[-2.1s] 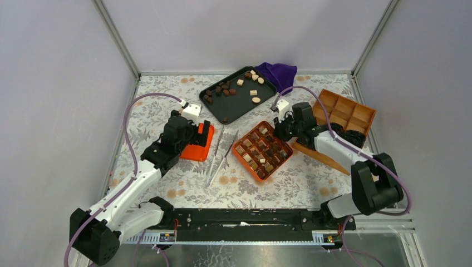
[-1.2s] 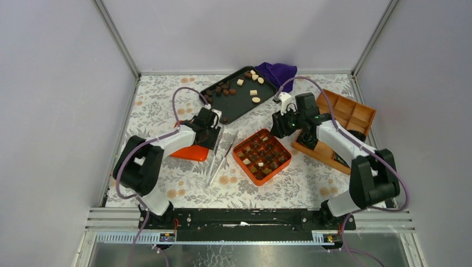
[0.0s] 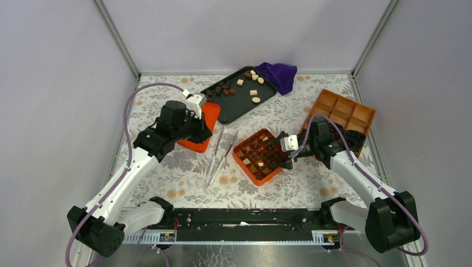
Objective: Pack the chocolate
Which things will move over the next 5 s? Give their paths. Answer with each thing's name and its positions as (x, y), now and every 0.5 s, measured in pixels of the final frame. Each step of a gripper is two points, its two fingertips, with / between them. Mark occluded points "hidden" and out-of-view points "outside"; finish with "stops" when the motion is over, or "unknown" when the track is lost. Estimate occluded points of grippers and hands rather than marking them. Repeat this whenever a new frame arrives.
orange box lid: (199, 127) (232, 163) (246, 183) (248, 182) (246, 167) (244, 148) (246, 150) (247, 150) (248, 150) stops
robot's left gripper: (212, 134)/(212, 134) (237, 176)/(237, 176) (246, 194)/(246, 194) (248, 195)/(248, 195) (211, 143)/(225, 156) (203, 153)/(219, 159) (208, 158)/(223, 163) (213, 160)/(227, 166) (216, 160)/(228, 167) (214, 149)/(225, 152) (213, 151)/(221, 155)
robot's right gripper: (269, 165)/(267, 145) (269, 160)/(269, 136) (267, 178)/(260, 157) (262, 175)/(261, 172) (264, 159)/(263, 157) (260, 144)/(261, 142) (263, 149)/(263, 148) (263, 148)/(263, 147) (264, 148)/(264, 147) stops

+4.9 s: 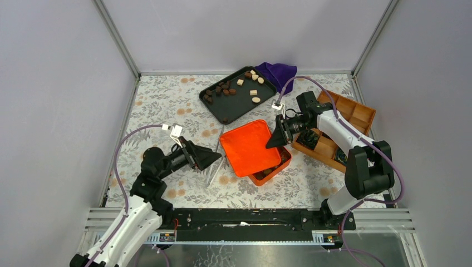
orange box lid: (250, 148) (250, 148) (250, 148) (249, 148) (246, 146) (239, 140) (237, 139) (242, 141) (241, 132) (252, 122) (261, 122)
robot's left gripper: (213, 150)/(222, 154) (211, 153)/(218, 159) (217, 159)/(223, 161) (227, 156)/(231, 158) (236, 153)/(236, 153) (228, 149)/(229, 149) (223, 148)/(224, 148) (231, 150)/(231, 150) (232, 142)/(232, 142) (242, 133)/(242, 133) (260, 130)/(260, 130)
robot's right gripper: (266, 146)/(267, 145) (266, 146)/(267, 145) (266, 146)/(266, 145) (265, 146)/(265, 145) (266, 146)/(266, 145) (267, 147)/(266, 139) (279, 135)/(283, 122) (287, 132)/(298, 118) (289, 134)/(298, 125) (288, 134)/(291, 131) (286, 133)/(288, 133)

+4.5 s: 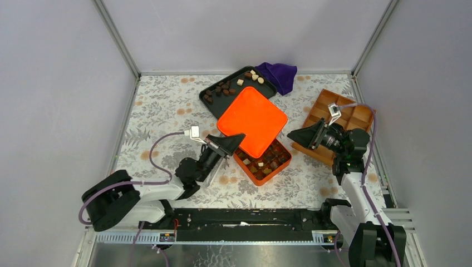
orange box lid: (252, 122) (262, 122) (271, 122) (279, 122) (281, 123) (278, 127) (265, 152) (264, 157) (262, 162) (261, 163) (264, 154)
robot's left gripper: (243, 132)/(243, 132) (261, 131)/(261, 130) (266, 131)/(266, 131) (270, 132)/(270, 131) (248, 146)/(249, 145) (221, 162)/(232, 162) (221, 166)/(232, 171) (230, 163)/(238, 164) (242, 166)/(244, 166) (244, 170)/(244, 170) (248, 163)/(248, 163)
robot's right gripper: (288, 134)/(291, 131) (286, 133)/(288, 133) (288, 131)/(290, 130) (289, 129)/(289, 129) (291, 127)/(291, 126) (287, 131)/(287, 131) (275, 153)/(275, 153) (274, 158)/(274, 157) (272, 162)/(272, 161) (271, 158)/(273, 153) (272, 148)/(283, 141)

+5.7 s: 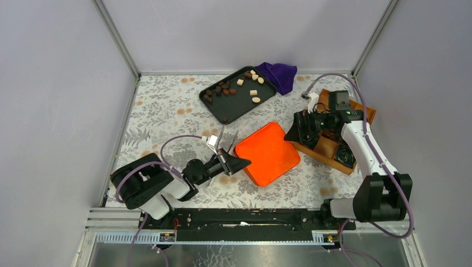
orange box lid: (268, 153) (271, 155) (271, 154) (270, 152) (269, 151) (267, 151) (266, 149) (265, 148) (263, 149) (258, 150) (253, 148)
robot's left gripper: (251, 159)/(251, 159) (253, 159)/(254, 159) (252, 158)/(252, 158) (253, 156)/(253, 156) (253, 155)/(253, 155) (250, 153)/(251, 153) (251, 154)/(251, 154) (251, 154)/(251, 154) (248, 154)/(248, 154) (243, 156)/(243, 156) (237, 154)/(238, 154)
robot's right gripper: (285, 138)/(296, 132) (287, 133)/(300, 127) (289, 133)/(298, 127) (289, 133)/(299, 126) (289, 132)/(299, 126) (289, 132)/(299, 126) (289, 132)/(299, 126) (289, 132)/(299, 126) (289, 132)/(299, 126) (289, 134)/(299, 129) (277, 145)/(288, 136)

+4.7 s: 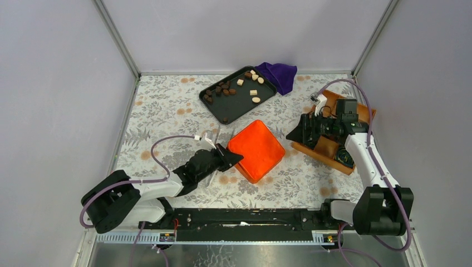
orange box lid: (257, 150) (250, 147) (247, 147) (246, 149) (246, 149) (246, 149) (250, 151) (255, 153) (256, 155) (254, 158) (254, 160)
orange box of chocolates: (257, 155) (251, 152) (248, 151) (247, 151) (247, 151) (247, 151) (250, 153) (255, 155) (256, 157) (254, 160) (254, 162)
robot's left gripper: (241, 155)/(242, 155) (236, 153)/(236, 153) (233, 153)/(234, 152) (226, 156)/(231, 152) (212, 158)/(223, 153) (214, 143)/(230, 143) (225, 145)/(232, 145) (229, 156)/(238, 156) (221, 163)/(228, 162) (233, 181)/(236, 181) (235, 177)/(240, 176)
robot's right gripper: (286, 137)/(297, 130) (273, 153)/(280, 143) (262, 160)/(266, 154) (257, 155)/(261, 148) (256, 155)/(260, 149) (255, 156)/(259, 150) (258, 160)/(262, 152) (275, 146)/(282, 136) (267, 140)/(274, 132) (266, 153)/(270, 147) (268, 157)/(277, 149)

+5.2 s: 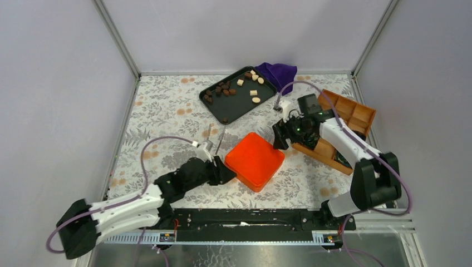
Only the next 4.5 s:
robot's left gripper: (230, 174)/(236, 173) (215, 146)/(231, 146) (229, 154)/(239, 155) (234, 154)/(241, 155) (227, 145)/(240, 147) (219, 169)/(222, 168) (233, 182)/(235, 181) (242, 175)/(243, 175) (234, 169)/(240, 168) (235, 171)/(248, 167)
robot's right gripper: (274, 147)/(283, 138) (286, 173)/(286, 172) (281, 178)/(281, 178) (276, 174)/(276, 174) (284, 175)/(281, 171) (265, 145)/(274, 131) (264, 150)/(273, 140) (269, 155)/(277, 148) stops

